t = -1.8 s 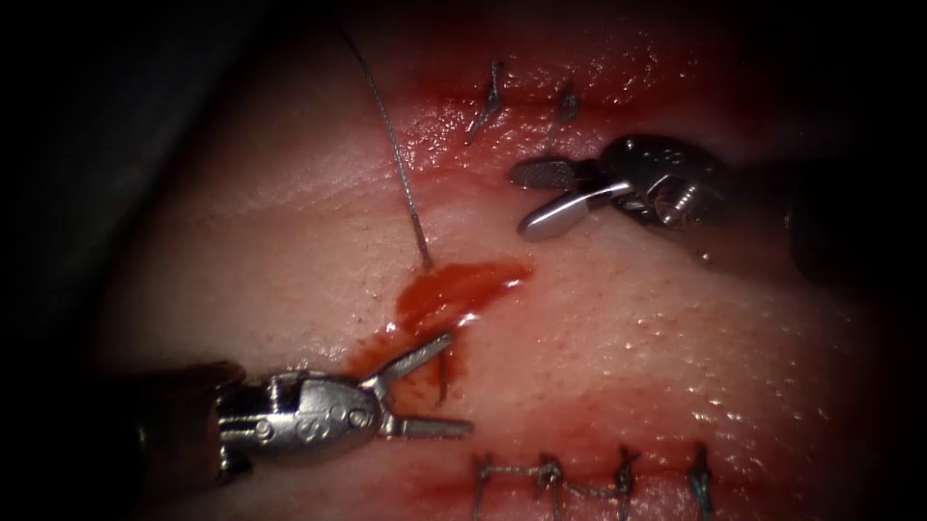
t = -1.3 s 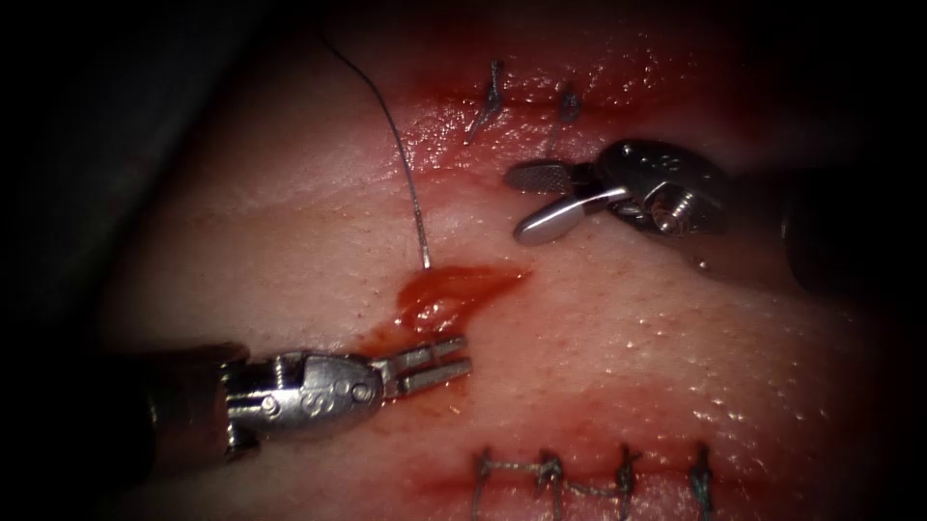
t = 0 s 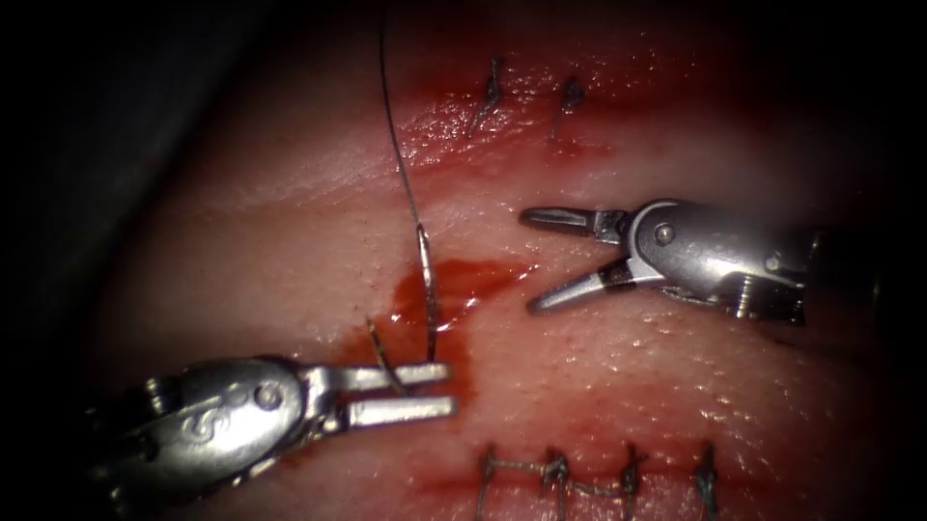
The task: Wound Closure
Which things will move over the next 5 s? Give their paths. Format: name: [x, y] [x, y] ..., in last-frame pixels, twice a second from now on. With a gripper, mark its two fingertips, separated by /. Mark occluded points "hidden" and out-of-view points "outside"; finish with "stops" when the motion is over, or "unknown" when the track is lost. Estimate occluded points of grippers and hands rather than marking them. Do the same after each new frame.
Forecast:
curved suture needle: [411, 321] [407, 172] [433, 162] [469, 235] [490, 267] [500, 247] [509, 228] [508, 242] [501, 278] [490, 297] [459, 246]
dark suture thread: [391, 116] [403, 145] [413, 160] [421, 159] [427, 155] [429, 152] [431, 149] [426, 154] [417, 165] [410, 172] [405, 168]
left gripper: [448, 372]/[455, 407] [450, 223]/[460, 258] [476, 216]/[485, 248] [509, 279]/[515, 306] [512, 300]/[522, 340] [478, 287]/[500, 362] [444, 273]/[479, 384] [431, 277]/[459, 373] [432, 292]/[439, 341] [434, 307]/[422, 319] [431, 321]/[410, 341]
right gripper: [521, 217]/[529, 308] [539, 223]/[536, 288] [550, 211]/[547, 258] [524, 195]/[520, 232] [491, 184]/[486, 211] [484, 173]/[480, 194] [478, 162]/[474, 176] [466, 173]/[464, 188] [451, 198]/[450, 220] [433, 207]/[434, 235] [418, 151]/[417, 180]

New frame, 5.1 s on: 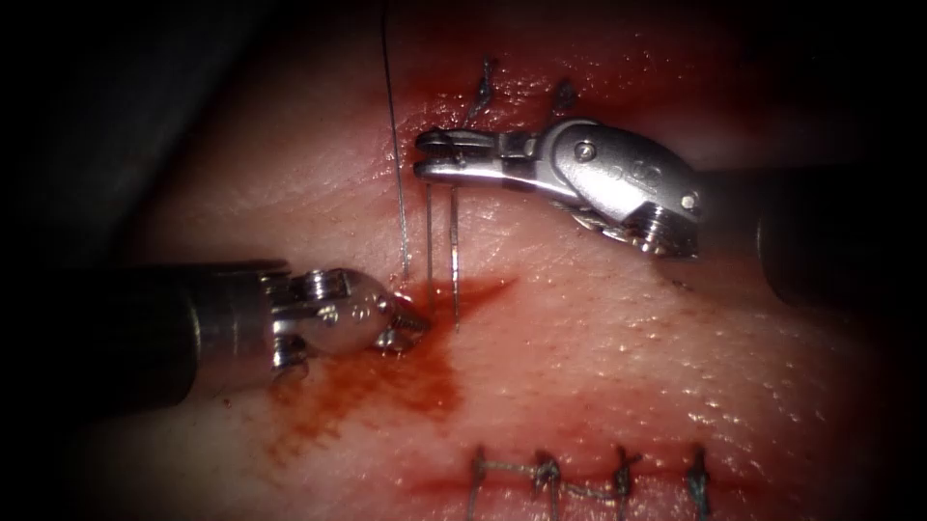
curved suture needle: [453, 236] [433, 252] [419, 282] [423, 282] [436, 271] [430, 263] [426, 259] [424, 255] stops
left gripper: [430, 324]/[407, 346] [424, 318]/[406, 352] [416, 311]/[398, 352] [414, 305]/[398, 355] [397, 326]/[406, 382] [440, 371]/[445, 414] [453, 392]/[457, 428] [446, 398]/[450, 430] [437, 402]/[442, 431] stops
right gripper: [416, 140]/[414, 169] [400, 168]/[397, 194] [388, 213]/[384, 240] [394, 226]/[390, 253] [406, 221]/[403, 249] [395, 210]/[393, 237] [389, 195]/[387, 221] [385, 177]/[383, 203] [379, 168]/[377, 193] [376, 162]/[375, 185] [375, 165]/[373, 185]

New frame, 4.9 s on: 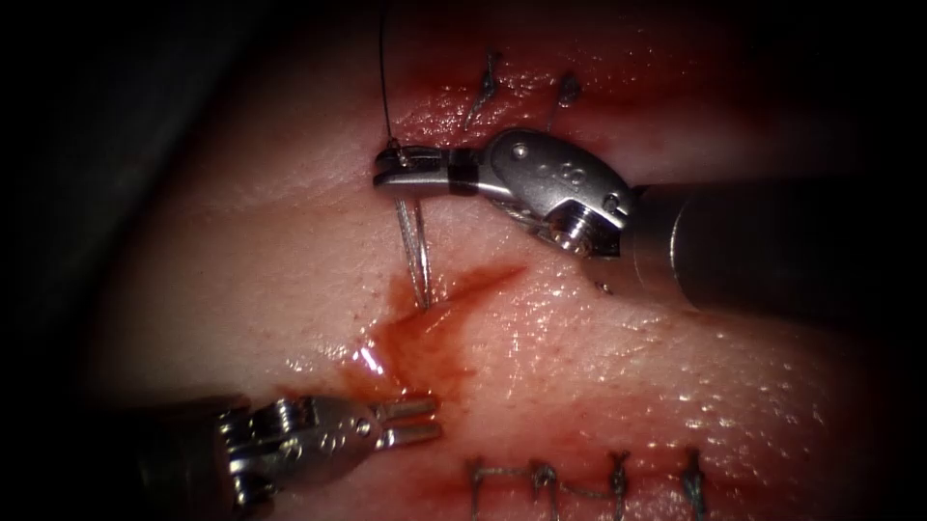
curved suture needle: [419, 256] [419, 263] [419, 274] [416, 283] [430, 302] [431, 335] [433, 351] [438, 329] [436, 295] [434, 283] [426, 316]
dark suture thread: [395, 169] [394, 169] [394, 171] [392, 173] [398, 182] [401, 190] [404, 194] [406, 185] [407, 171] [403, 168] [393, 195]
left gripper: [436, 405]/[440, 430] [436, 407]/[439, 430] [435, 409]/[438, 432] [432, 411]/[435, 433] [430, 416]/[433, 436] [423, 416]/[426, 435] [417, 414]/[420, 432] [426, 392]/[429, 417] [447, 346]/[451, 386] [464, 322]/[468, 361] [454, 345]/[456, 377]
right gripper: [375, 162]/[374, 182] [374, 175]/[372, 194] [375, 187]/[372, 206] [372, 200]/[369, 219] [387, 222]/[384, 241] [393, 260]/[390, 280] [399, 290]/[399, 326] [434, 273]/[440, 331] [500, 210]/[512, 264] [536, 188]/[551, 244] [509, 225]/[527, 299]

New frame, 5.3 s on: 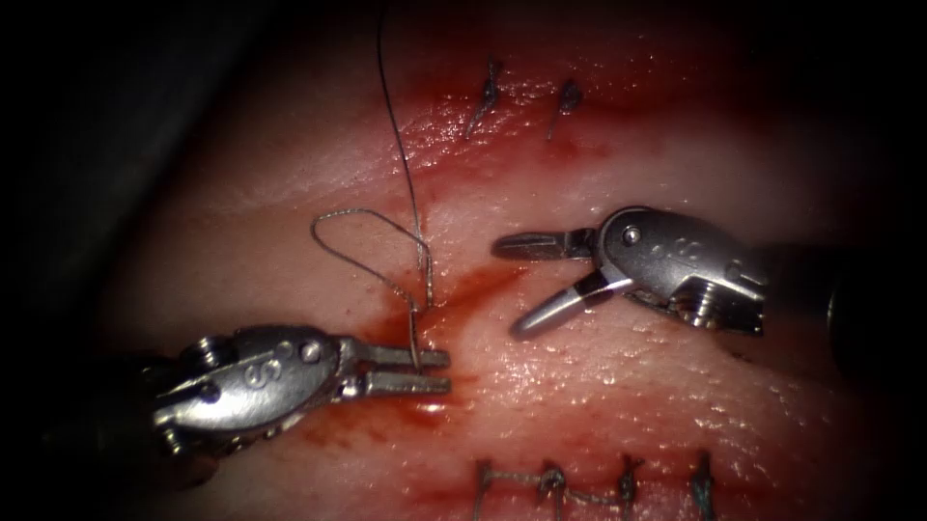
curved suture needle: [422, 336] [399, 409] [359, 471] [304, 488] [275, 473] [210, 430] [157, 341] [117, 271] [78, 232] [88, 228] [107, 214]
dark suture thread: [387, 211] [403, 227] [416, 237] [421, 241] [420, 245] [390, 246] [354, 282] [339, 264] [333, 210] [331, 222] [336, 260]
left gripper: [448, 359]/[449, 386] [415, 435]/[411, 465] [395, 480]/[388, 512] outside outside [116, 488]/[110, 511] [116, 404]/[116, 432] [102, 317]/[106, 344] [83, 276]/[86, 297] [87, 275]/[87, 296] [111, 263]/[113, 284]
right gripper: [492, 247]/[513, 331] [459, 280]/[480, 368] [441, 294]/[462, 383] [441, 292]/[461, 383] [426, 302]/[444, 394] [423, 328]/[428, 372] [385, 414]/[383, 430] [394, 403]/[394, 454] [439, 320]/[439, 417] [414, 318]/[409, 393] [408, 415]/[407, 441]

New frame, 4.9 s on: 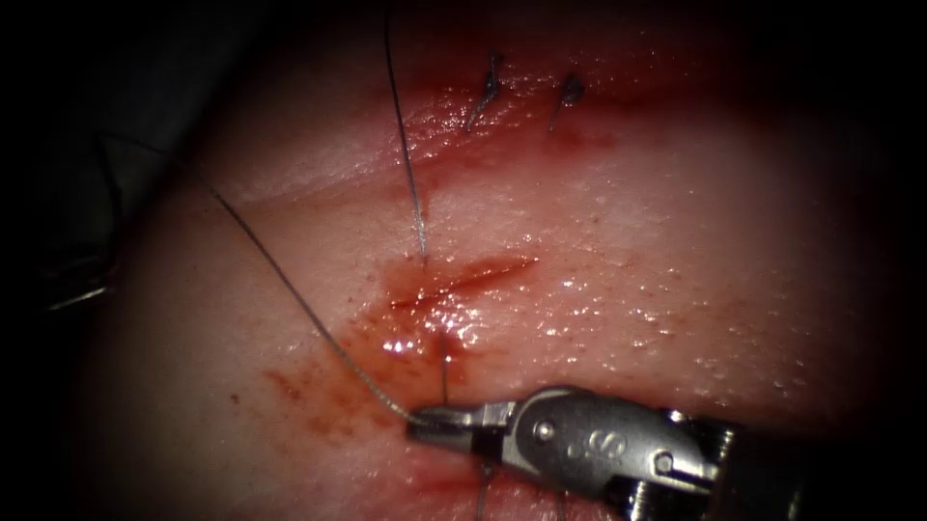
curved suture needle: [110, 214] [97, 213] [85, 213] [72, 217] [70, 217] [81, 210] [98, 222] [106, 219] [109, 212] [108, 198] [108, 195]
dark suture thread: [336, 266] [336, 237] [335, 214] [332, 213] [329, 224] [332, 324] [333, 319] [333, 317] [334, 314] [336, 310] [363, 305]
left gripper: [112, 265]/[113, 287] [108, 257]/[112, 276] [106, 248]/[112, 266] [107, 239]/[116, 256] [110, 239]/[119, 258] [117, 239]/[126, 260] [129, 244]/[141, 265] [141, 243]/[154, 265] [150, 247]/[163, 269] stops
right gripper: [408, 417]/[407, 433] [405, 408]/[409, 475] [412, 381]/[416, 487] [458, 282]/[449, 376] [419, 323]/[416, 339] [385, 482]/[382, 499] [324, 510]/[335, 517] [456, 354]/[459, 448] [455, 305]/[456, 384] [426, 325]/[425, 351] [413, 364]/[416, 395]

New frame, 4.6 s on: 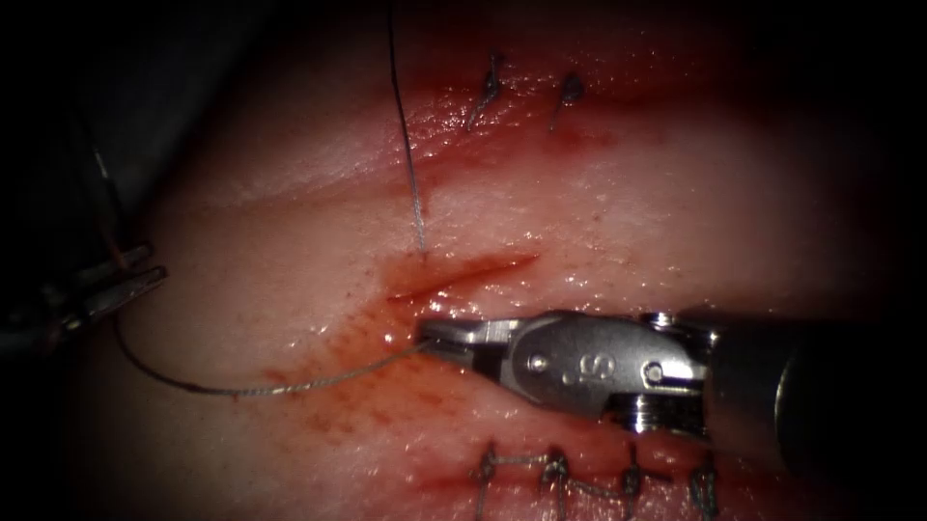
curved suture needle: [107, 195] [108, 194] [109, 193] [112, 192] [120, 188] [129, 185] [135, 186] [142, 188] stops
dark suture thread: [336, 310] [370, 304] [403, 298] [430, 294] [430, 295] [432, 298] [437, 316] [439, 342] stops
left gripper: [152, 250]/[165, 272] [154, 251]/[167, 273] [155, 251]/[168, 274] [159, 252]/[171, 275] [169, 252]/[182, 275] [179, 252]/[191, 275] [185, 254]/[196, 277] [191, 255]/[203, 279] stops
right gripper: [420, 329]/[419, 344] [412, 372]/[415, 407] [403, 416]/[411, 471] [400, 438]/[411, 502] [419, 368]/[422, 406] [434, 329]/[432, 346] [429, 418]/[428, 435] [401, 491]/[405, 519] [516, 299]/[518, 393] [474, 181]/[445, 256] [401, 178]/[388, 205]

